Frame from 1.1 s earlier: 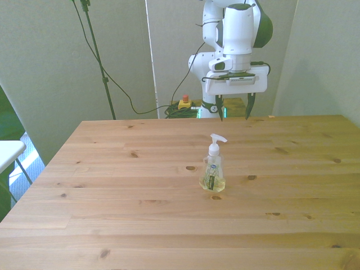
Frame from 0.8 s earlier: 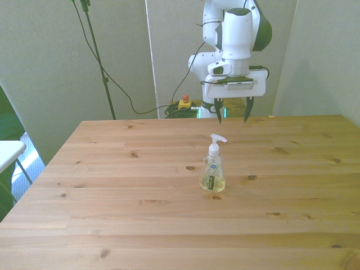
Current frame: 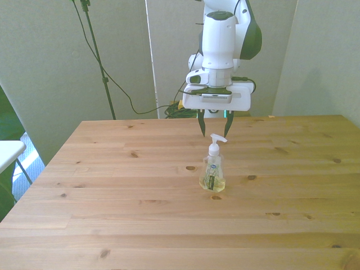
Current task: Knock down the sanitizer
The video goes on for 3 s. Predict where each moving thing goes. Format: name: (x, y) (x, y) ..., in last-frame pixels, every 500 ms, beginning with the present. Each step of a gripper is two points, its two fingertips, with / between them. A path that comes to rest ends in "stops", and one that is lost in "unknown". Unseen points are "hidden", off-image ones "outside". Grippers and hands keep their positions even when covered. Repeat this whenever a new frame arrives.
clear sanitizer pump bottle: (213, 168) (213, 168) (213, 170) (212, 187) (212, 222) stops
robot gripper: (204, 137)/(224, 138) (212, 148)/(221, 149) (214, 159)/(217, 159) (208, 174)/(210, 174) (198, 189)/(200, 190) (198, 191)/(206, 192) (201, 179)/(220, 182)

